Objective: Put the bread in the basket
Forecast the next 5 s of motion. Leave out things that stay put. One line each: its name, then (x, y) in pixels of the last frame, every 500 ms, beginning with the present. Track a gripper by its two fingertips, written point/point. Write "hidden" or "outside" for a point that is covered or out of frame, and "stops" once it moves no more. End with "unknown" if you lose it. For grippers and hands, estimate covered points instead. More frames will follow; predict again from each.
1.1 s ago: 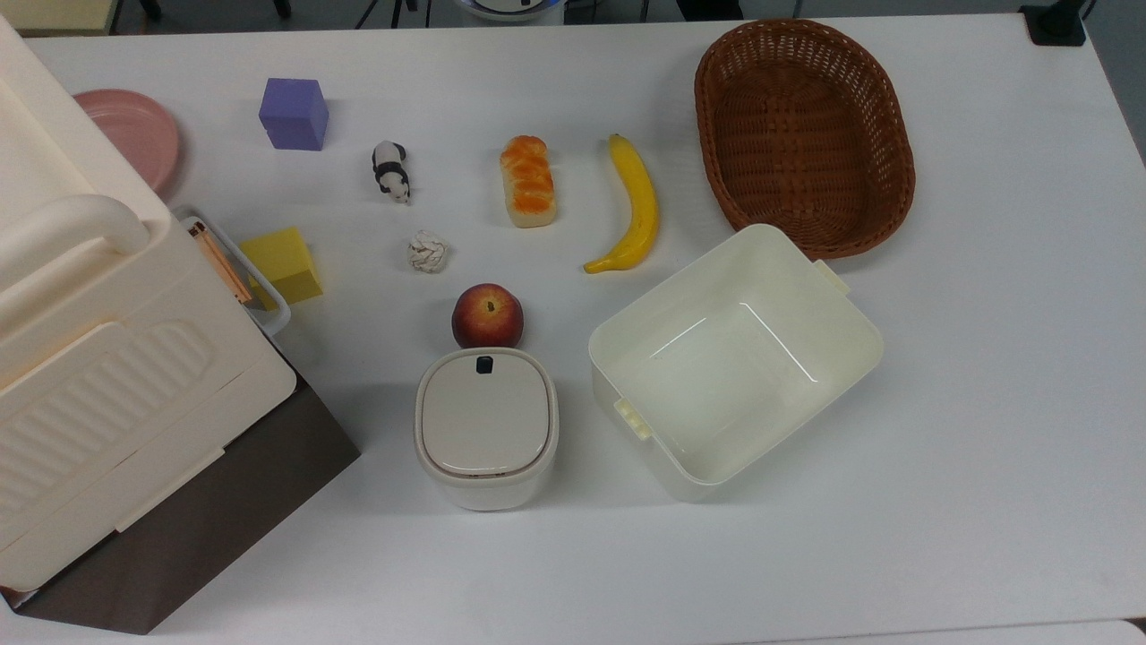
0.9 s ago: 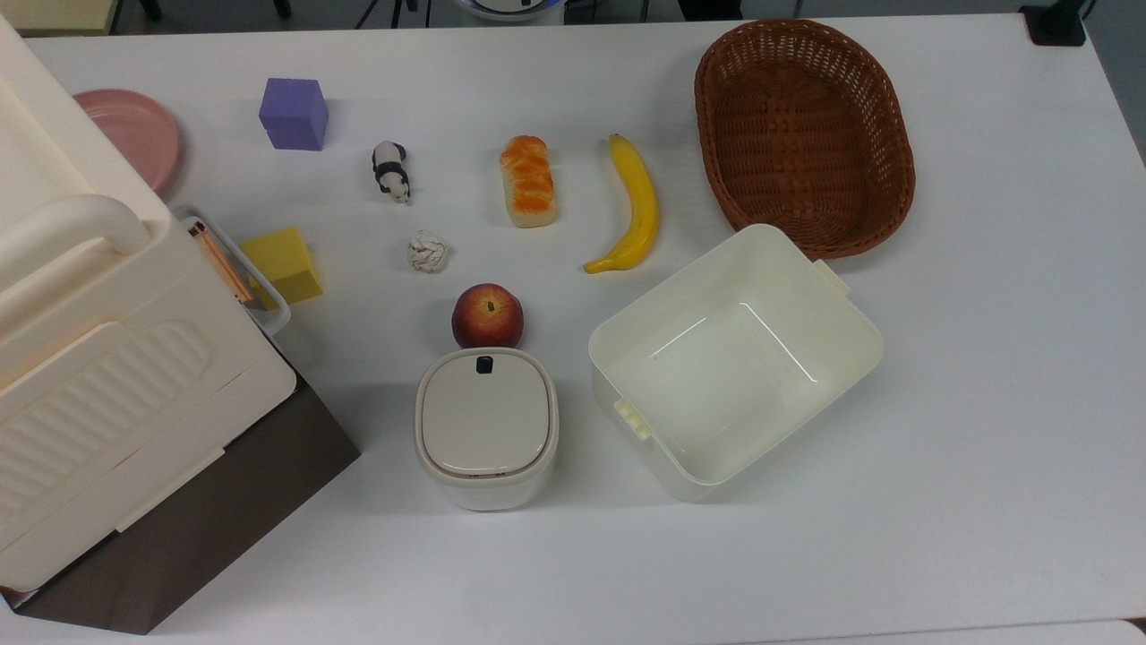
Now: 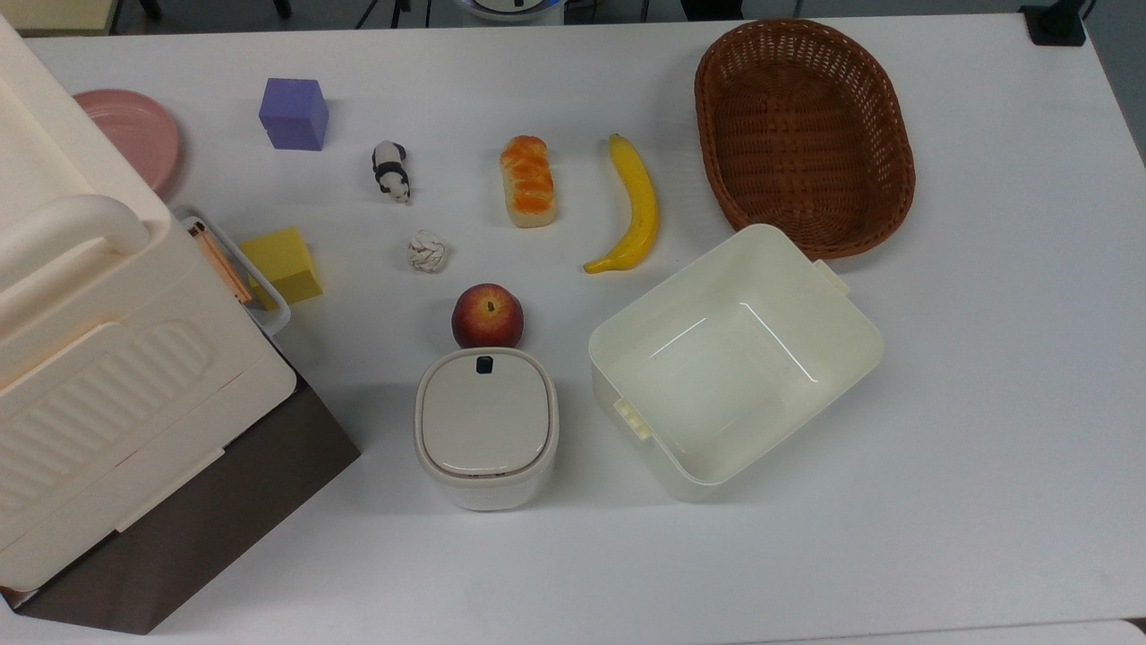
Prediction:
gripper: (413, 5)/outside (418, 44)/(516, 39) (464, 50)/(555, 45) (474, 35)/(560, 29) (478, 54)/(559, 51) (480, 66)/(559, 64) (489, 114)/(565, 118) (482, 146)/(557, 150) (485, 168)/(556, 171) (482, 178)/(553, 181) (486, 187)/(542, 188)

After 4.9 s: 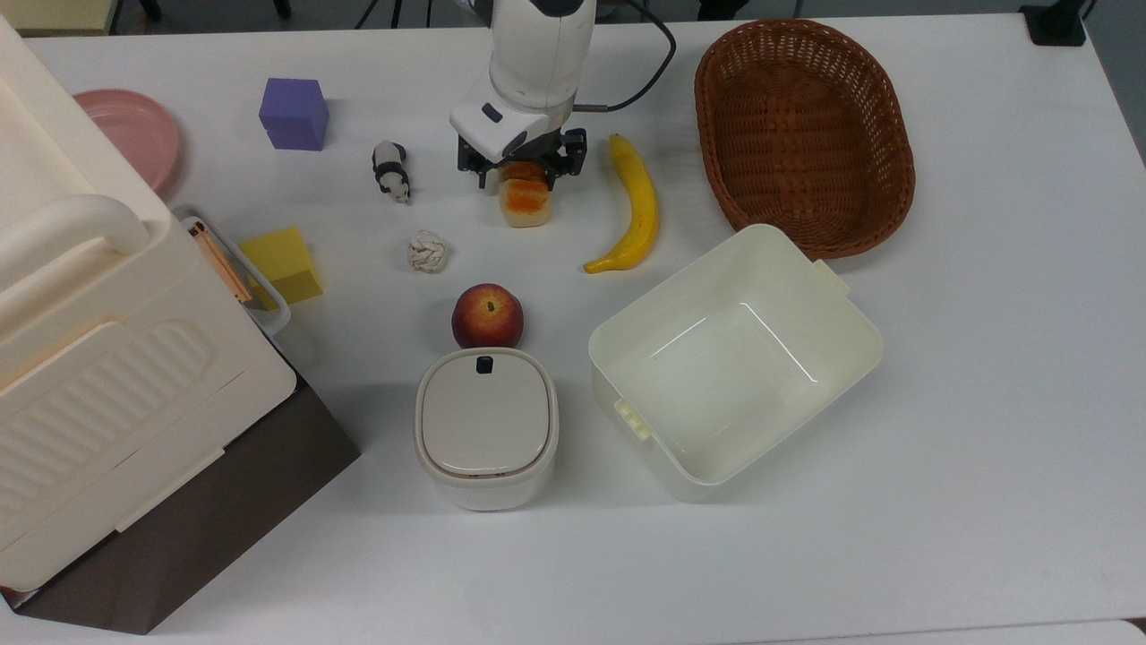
golden bread roll: (523, 181) (514, 182) (509, 172) (635, 125) (744, 89) (774, 88) (758, 120) (748, 140) stops
gripper: (485, 185)/(548, 187) (504, 192)/(517, 192) (501, 179)/(517, 180) (624, 132)/(642, 132) (741, 92)/(757, 90) (768, 93)/(783, 90) (752, 97)/(807, 86) (714, 101)/(787, 96) (541, 85)/(631, 101) (433, 55)/(526, 77) (415, 48)/(510, 60)

